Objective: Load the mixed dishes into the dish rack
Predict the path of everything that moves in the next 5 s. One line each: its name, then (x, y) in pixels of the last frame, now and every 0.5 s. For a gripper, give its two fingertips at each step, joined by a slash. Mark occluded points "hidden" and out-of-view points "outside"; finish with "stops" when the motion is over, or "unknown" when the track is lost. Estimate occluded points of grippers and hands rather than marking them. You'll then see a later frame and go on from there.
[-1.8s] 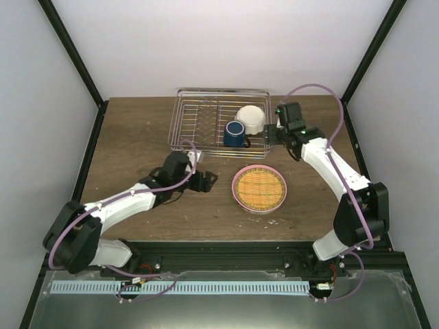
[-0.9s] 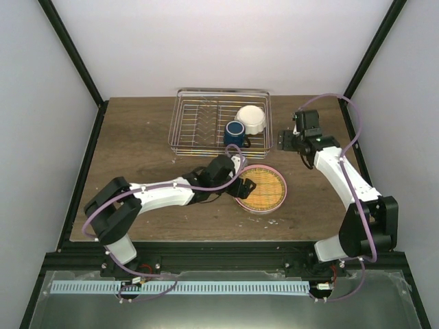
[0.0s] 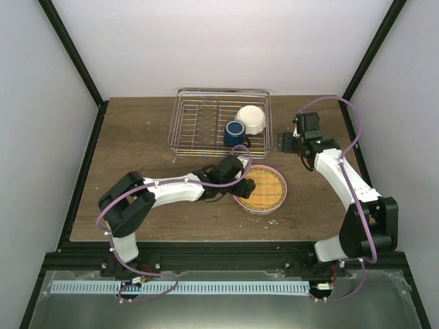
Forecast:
yellow woven plate: (260, 188) (260, 188) (261, 189) (263, 189) (266, 188) (270, 187) (268, 186) (266, 184) (265, 182) (265, 182) (259, 181)
robot's left gripper: (236, 179)/(254, 186) (238, 179)/(255, 186) (239, 182)/(255, 188) (236, 182)/(254, 189) (237, 185)/(253, 192) (245, 190)/(254, 194) (246, 196)/(248, 197) (245, 197)/(246, 198) (245, 197)/(246, 198) (245, 197)/(246, 197) (243, 194)/(245, 194)
robot's right gripper: (281, 140)/(304, 142) (281, 141)/(304, 142) (281, 141)/(304, 142) (281, 140)/(304, 142) (281, 141)/(304, 142) (281, 141)/(304, 142) (281, 141)/(304, 142) (278, 142)/(301, 143) (274, 162)/(291, 163) (273, 166)/(281, 166) (273, 166)/(276, 166)

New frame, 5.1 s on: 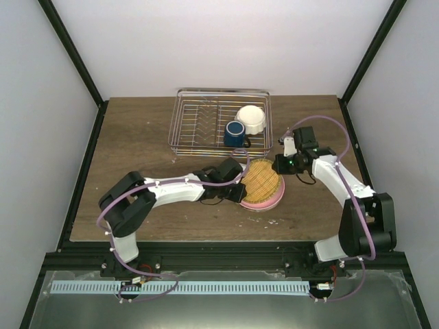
yellow woven plate: (258, 181) (260, 178) (250, 162) (235, 120) (225, 98) (216, 100) (209, 105) (207, 111) stops
robot's left gripper: (242, 192)/(246, 194) (230, 177)/(244, 182) (200, 167)/(217, 171) (189, 170)/(207, 173) (170, 162)/(188, 162) (173, 160)/(191, 161) (169, 158)/(187, 158) (170, 159)/(187, 159) (177, 163)/(192, 164) (203, 177)/(217, 180) (221, 177)/(235, 182)
robot's right gripper: (273, 167)/(276, 167) (276, 164)/(277, 164) (264, 145)/(265, 145) (252, 104)/(252, 103) (238, 87)/(239, 86) (224, 92)/(225, 91) (216, 101)/(216, 100) (214, 104)/(216, 97) (214, 104)/(225, 80) (228, 98)/(251, 81) (266, 124)/(290, 120)

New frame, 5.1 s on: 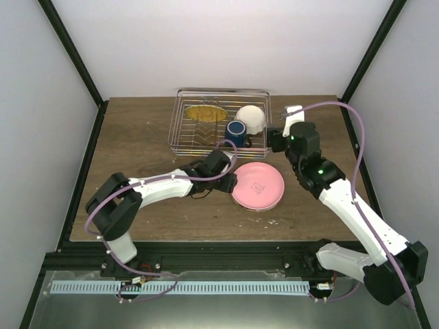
pink plate: (257, 186) (257, 186) (255, 188) (240, 189) (219, 183) (215, 182) (213, 179) (215, 138) (208, 127) (205, 121) (203, 120)
robot's left gripper: (222, 177)/(236, 181) (224, 180)/(233, 183) (230, 177)/(231, 177) (216, 175)/(217, 175) (191, 170)/(192, 170) (186, 170)/(187, 170) (175, 165)/(197, 170) (158, 167)/(185, 169) (158, 169)/(185, 170) (156, 169)/(183, 170) (154, 169)/(180, 169)
robot's right gripper: (269, 124)/(293, 121) (272, 137)/(295, 134) (272, 137)/(295, 135) (257, 146)/(282, 141) (236, 164)/(255, 157) (226, 176)/(231, 173) (229, 175)/(230, 174) (232, 135)/(234, 134) (224, 124)/(226, 122) (221, 118)/(222, 116) (216, 116)/(217, 113)

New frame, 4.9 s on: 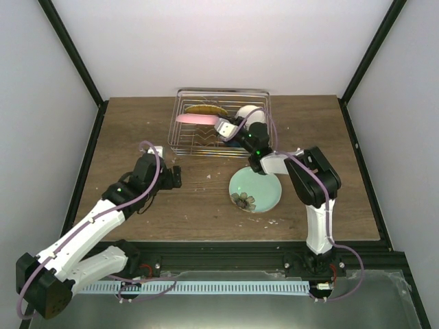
teal flower plate: (255, 189) (255, 189) (255, 189) (255, 189) (255, 189) (255, 189) (255, 189) (257, 190) (252, 192) (243, 194) (240, 196)
robot's left gripper: (154, 169)/(180, 169) (155, 169)/(181, 169) (155, 169)/(181, 170) (159, 173)/(184, 174) (183, 182)/(206, 185) (218, 176)/(237, 178) (227, 184)/(243, 187) (233, 186)/(237, 186) (229, 181)/(231, 181) (221, 185)/(222, 185) (217, 187)/(218, 187)
robot's right gripper: (216, 116)/(218, 114) (218, 113)/(220, 111) (224, 117)/(227, 111) (226, 120)/(234, 108) (243, 119)/(257, 112) (270, 136)/(287, 133) (272, 141)/(289, 139) (272, 142)/(289, 139) (271, 143)/(287, 141) (257, 157)/(273, 153) (246, 166)/(261, 161)

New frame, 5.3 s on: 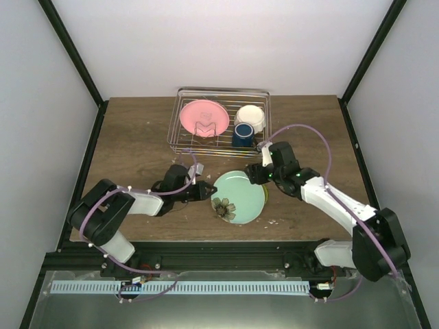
teal flower plate: (237, 197) (238, 197) (233, 200) (229, 198) (226, 196) (224, 189) (219, 158) (210, 130) (207, 125) stops
robot's left gripper: (216, 188)/(217, 188) (216, 188)/(217, 188) (212, 191)/(212, 191) (207, 187)/(207, 187) (204, 186)/(205, 186) (192, 173)/(203, 174) (153, 166)/(175, 164) (152, 171)/(175, 168) stops
robot's right gripper: (244, 170)/(260, 166) (243, 179)/(257, 175) (240, 185)/(247, 182) (233, 191)/(238, 188) (232, 190)/(235, 188) (232, 181)/(234, 180) (229, 149)/(231, 147) (222, 128)/(224, 125) (216, 125)/(217, 122) (214, 123)/(215, 121) (213, 124)/(213, 121)

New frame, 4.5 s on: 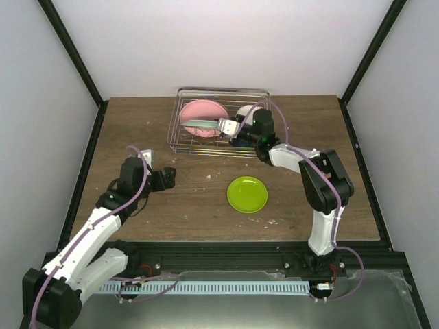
small lime green plate: (247, 195) (247, 195) (247, 195) (247, 195) (247, 195) (247, 195) (245, 194) (236, 192) (221, 185) (206, 179) (205, 181)
robot's left gripper: (152, 172)/(175, 170) (153, 173)/(176, 171) (154, 172)/(177, 169) (162, 177)/(183, 175) (191, 185)/(211, 186) (217, 186)/(237, 188) (230, 187)/(241, 188) (234, 190)/(234, 190) (198, 170)/(198, 170) (186, 174)/(187, 174) (187, 175)/(187, 175)
robot's right gripper: (214, 123)/(215, 120) (213, 124)/(213, 122) (211, 128)/(214, 114) (217, 134)/(224, 118) (246, 137)/(262, 132) (255, 141)/(273, 138) (257, 141)/(275, 138) (254, 145)/(273, 141) (239, 163)/(256, 158) (230, 178)/(243, 172) (224, 181)/(233, 174)

